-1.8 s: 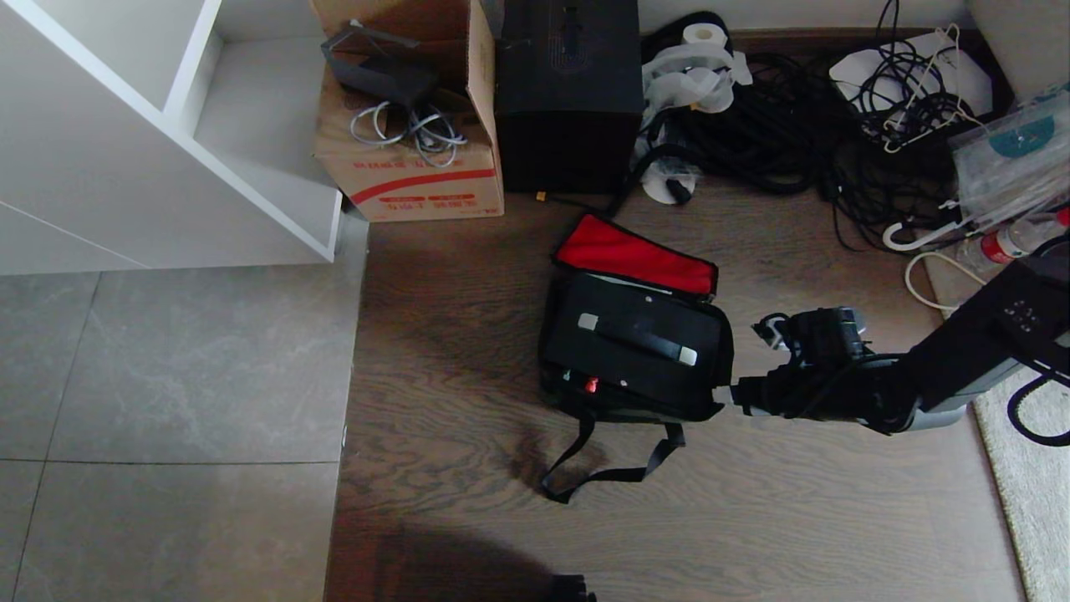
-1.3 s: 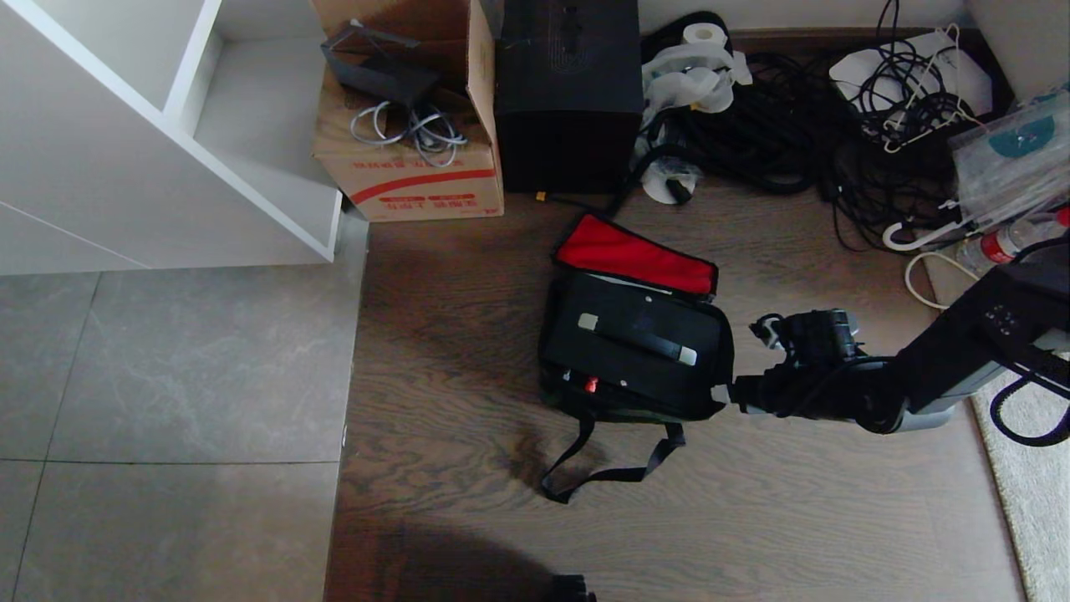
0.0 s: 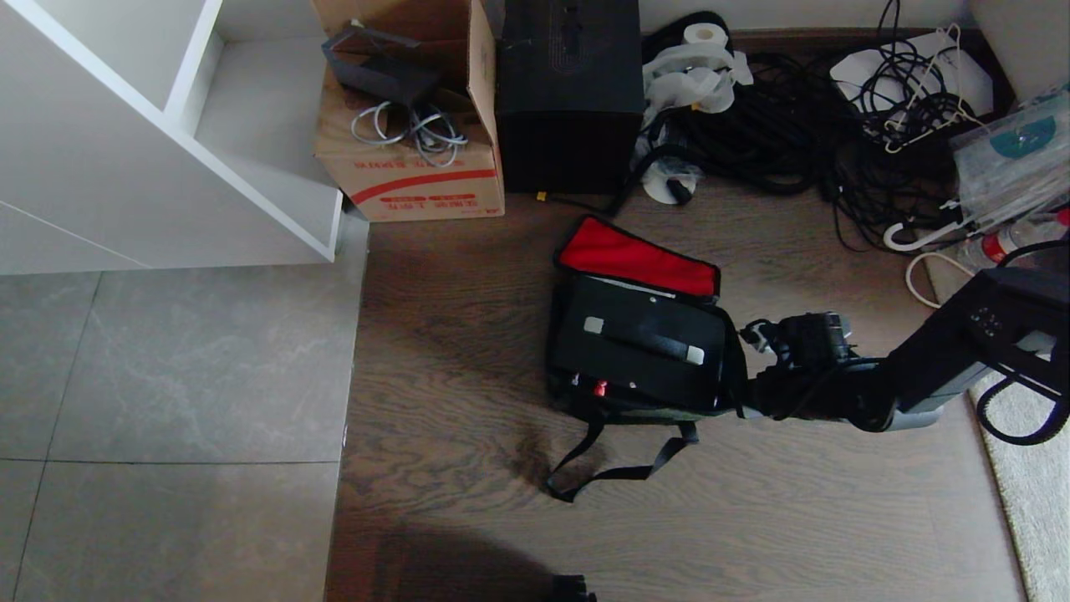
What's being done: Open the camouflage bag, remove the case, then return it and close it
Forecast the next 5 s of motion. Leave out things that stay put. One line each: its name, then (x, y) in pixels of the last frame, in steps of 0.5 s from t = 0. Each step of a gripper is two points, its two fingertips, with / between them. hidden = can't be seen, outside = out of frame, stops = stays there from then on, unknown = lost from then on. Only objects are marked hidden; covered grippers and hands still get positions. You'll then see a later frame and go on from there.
camouflage bag with red lining: (644, 329) (664, 333) (673, 331) stops
black case with handle: (639, 346) (665, 346) (674, 342) stops
right gripper: (724, 393)/(727, 398) (758, 371)/(762, 376) (772, 346)/(776, 353) (774, 355)/(780, 362) (755, 361)/(761, 367) (705, 372)/(712, 377) (678, 373)/(683, 378) (652, 377)/(658, 382) (657, 402)/(663, 409) (658, 410)/(666, 419) (660, 416)/(670, 425)

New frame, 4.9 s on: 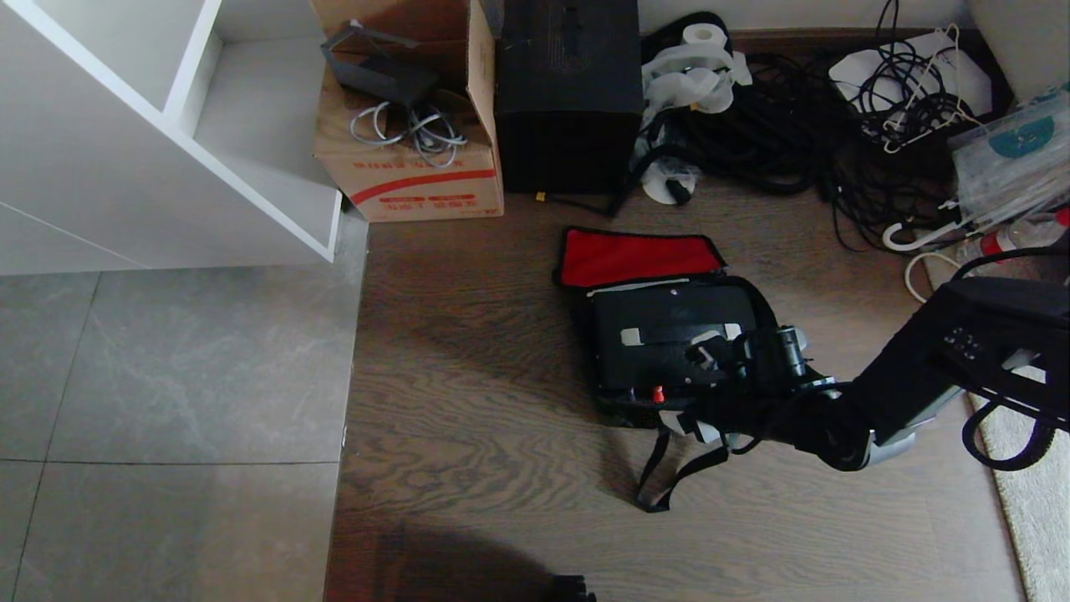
right gripper: (659, 415)/(669, 425) (665, 419)/(675, 427) (690, 436)/(698, 441) (707, 418)/(713, 424) (722, 395)/(727, 401) (721, 393)/(726, 400) (719, 392)/(724, 398) (734, 392)/(739, 399) (776, 403)/(783, 410) (786, 397)/(793, 404) (747, 395)/(752, 400)

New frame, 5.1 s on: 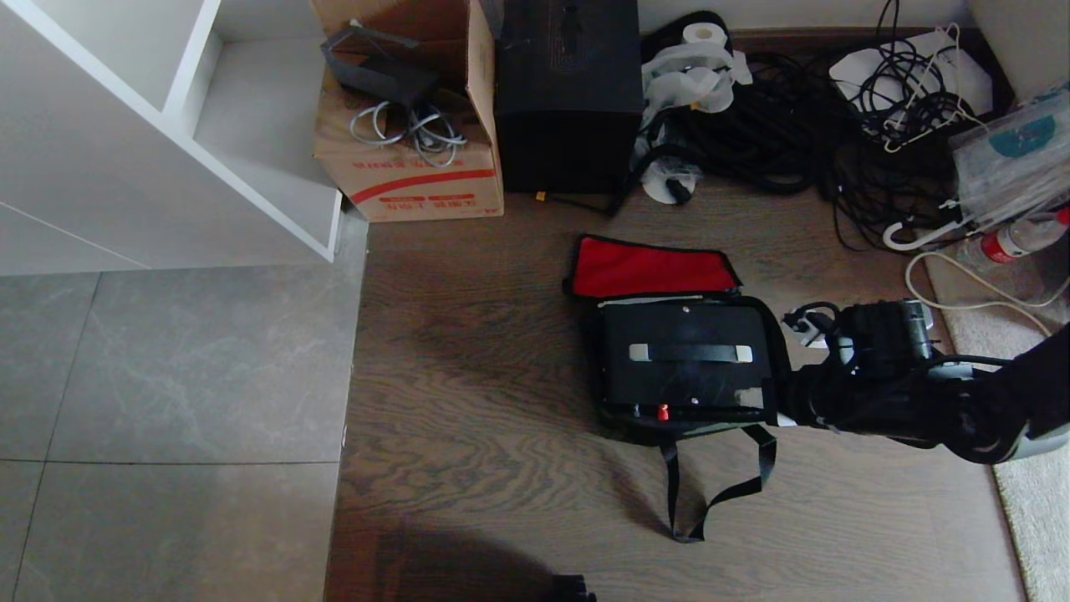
right gripper: (736, 395)/(741, 400) (823, 417)/(827, 422) (925, 440)/(926, 445) (935, 449)/(935, 454) (893, 462)/(894, 467) (839, 425)/(839, 431) (809, 405)/(809, 410) (793, 395)/(794, 400) (779, 387)/(781, 392) stops

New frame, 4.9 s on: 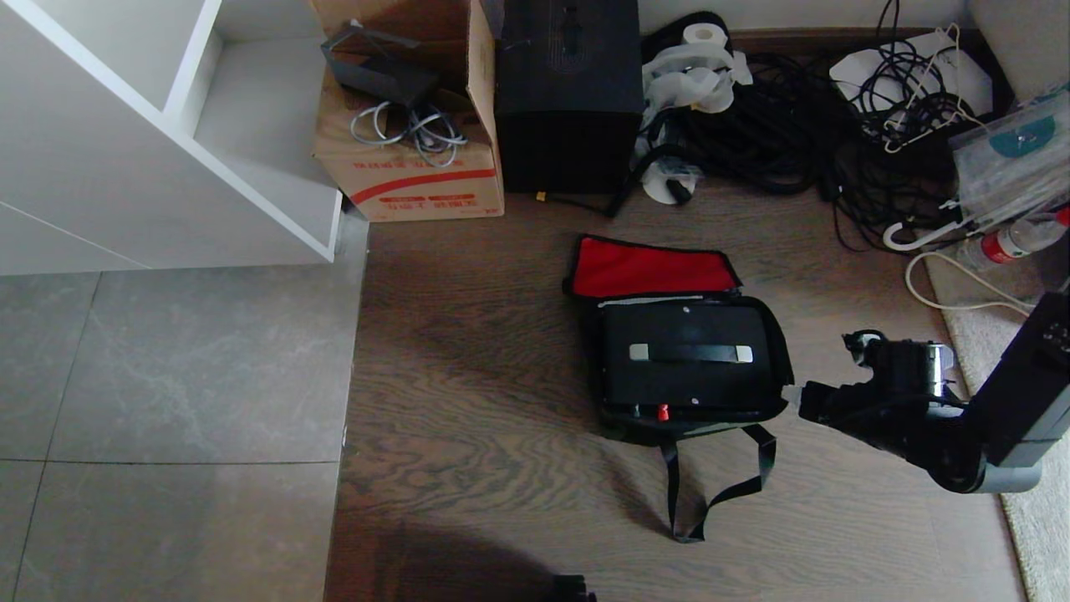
right gripper: (781, 390)/(782, 395) (791, 392)/(793, 397) (802, 388)/(803, 393) (813, 377)/(814, 382) (813, 373)/(814, 378) (788, 369)/(790, 374) (749, 385)/(752, 390) (710, 377)/(713, 382) (688, 400)/(691, 405) (682, 400)/(684, 406) (667, 385)/(668, 390)

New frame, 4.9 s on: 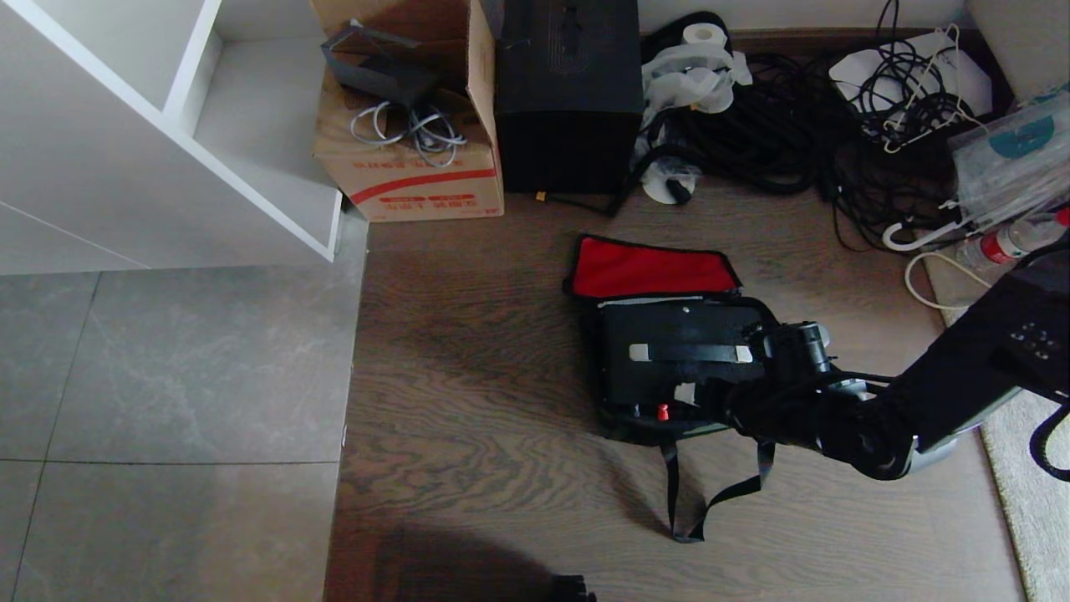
camouflage bag with red lining: (680, 344) (680, 344) (680, 344) (680, 344) (680, 344) (680, 344) (683, 344) (692, 342) (730, 334) (772, 327) (781, 326)
black case with handle: (684, 358) (684, 358) (684, 358) (684, 358) (684, 358) (684, 358) (687, 357) (698, 354) (742, 344) (792, 339) (802, 338)
right gripper: (674, 390)/(675, 395) (621, 356)/(622, 361) (576, 336)/(576, 341) (558, 343)/(558, 348) (558, 343)/(558, 348) (554, 357)/(554, 362) (553, 369)/(553, 374) (562, 379)/(563, 384) (612, 380)/(612, 386) (676, 388)/(677, 394) (659, 370)/(660, 375)

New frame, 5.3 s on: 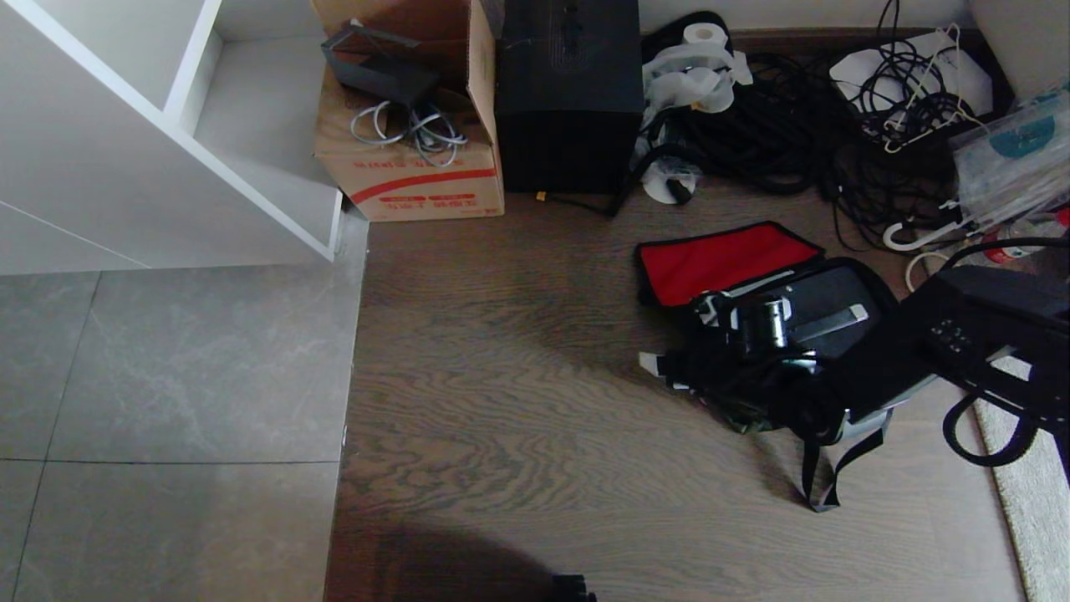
right gripper: (639, 356)/(640, 361) (641, 353)/(643, 359) (647, 357)/(648, 364) (649, 364)/(651, 370) (648, 359)/(649, 364) (649, 354)/(651, 359) (650, 363)/(652, 368) (650, 370)/(652, 375) (664, 372)/(666, 378) (677, 380)/(679, 386) (688, 391)/(691, 397)

